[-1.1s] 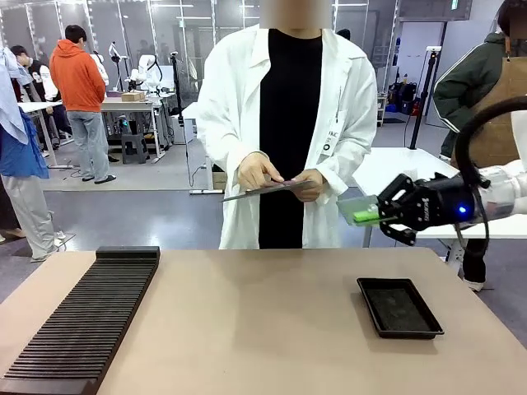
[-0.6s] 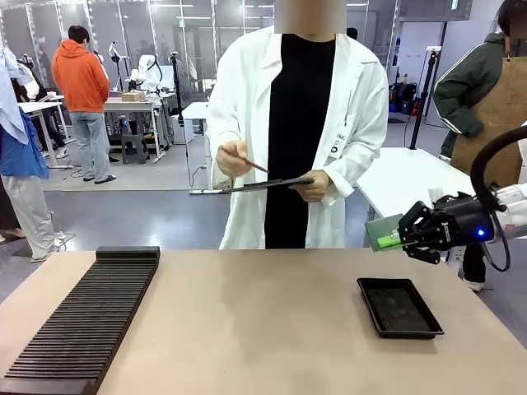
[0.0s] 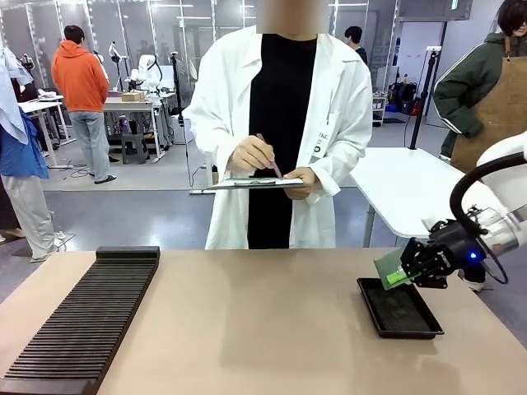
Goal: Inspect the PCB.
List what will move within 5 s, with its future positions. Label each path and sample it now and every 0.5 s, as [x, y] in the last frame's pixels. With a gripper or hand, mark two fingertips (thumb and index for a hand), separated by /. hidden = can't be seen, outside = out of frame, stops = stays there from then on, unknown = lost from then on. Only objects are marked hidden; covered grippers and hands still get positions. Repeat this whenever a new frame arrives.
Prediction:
green printed circuit board: [394, 268] [390, 282] [387, 290] [388, 298] [392, 300] [394, 304] stops
black gripper with green fingertips: [388, 279]/[391, 286] [383, 293]/[388, 299] [380, 298]/[386, 305] [378, 298]/[393, 312] [380, 290]/[409, 310] [384, 286]/[421, 311] [386, 288]/[423, 314] [386, 287]/[423, 313] [386, 287]/[423, 313] [388, 286]/[425, 312] [423, 259]/[455, 298]
hand on the left: [271, 154]/[272, 165] [237, 140]/[237, 151] [238, 147]/[238, 158] [241, 148]/[240, 160] [262, 150]/[262, 162] [270, 151]/[270, 164] [257, 153]/[257, 165] [215, 149]/[217, 157] [215, 148]/[216, 157] [214, 145]/[214, 154] [219, 147]/[222, 156]
hand on the right: [284, 177]/[283, 188] [276, 173]/[275, 186] [275, 172]/[273, 185] [278, 172]/[277, 186] [291, 174]/[290, 188] [300, 176]/[299, 190] [295, 178]/[293, 195] [290, 175]/[287, 193] [284, 175]/[282, 192] [277, 179]/[277, 197] [273, 179]/[273, 194]

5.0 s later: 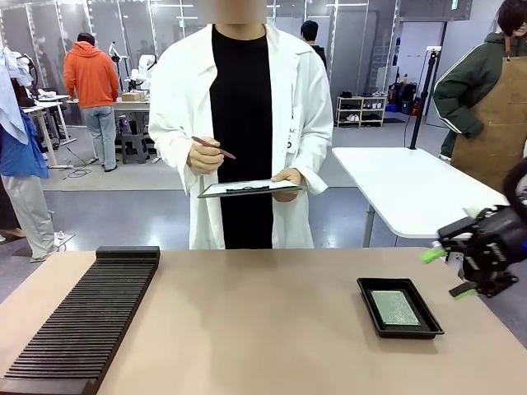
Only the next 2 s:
black gripper with green fingertips: [423, 259]/[455, 298] [505, 253]/[511, 306] [518, 268]/[521, 324] stops
hand on the left: [219, 147]/[222, 156] [240, 146]/[245, 156] [250, 151]/[254, 160] [250, 150]/[254, 159] [234, 146]/[236, 156]
hand on the right: [273, 179]/[273, 194] [281, 176]/[278, 187] [288, 182]/[289, 199] [289, 181]/[290, 199] [278, 183]/[280, 198]

